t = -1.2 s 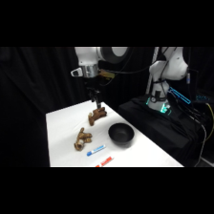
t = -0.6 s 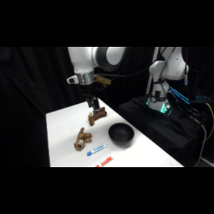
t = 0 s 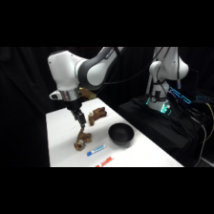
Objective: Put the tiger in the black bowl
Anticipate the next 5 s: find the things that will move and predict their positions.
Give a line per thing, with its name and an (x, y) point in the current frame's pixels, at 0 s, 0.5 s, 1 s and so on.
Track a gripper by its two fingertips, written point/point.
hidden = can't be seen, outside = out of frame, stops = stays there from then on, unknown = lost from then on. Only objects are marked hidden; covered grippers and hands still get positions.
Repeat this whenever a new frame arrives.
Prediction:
tiger plush toy: (83, 139) (83, 139) (83, 139) (83, 140) (83, 140) (83, 141) (82, 138) (86, 127) (99, 120) (113, 125) (119, 131)
gripper: (77, 119)/(83, 127) (74, 125)/(83, 130) (76, 129)/(87, 131) (79, 137)/(91, 139) (78, 139)/(87, 141) (80, 139)/(82, 140) (81, 137)/(82, 137) (81, 124)/(82, 125) (97, 115)/(98, 116) (113, 123)/(114, 124) (119, 127)/(120, 128)

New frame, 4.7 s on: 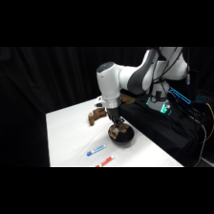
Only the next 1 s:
tiger plush toy: (118, 130) (120, 132) (121, 135)
gripper: (116, 126)/(117, 127) (120, 128)/(121, 129) (116, 124)/(123, 130)

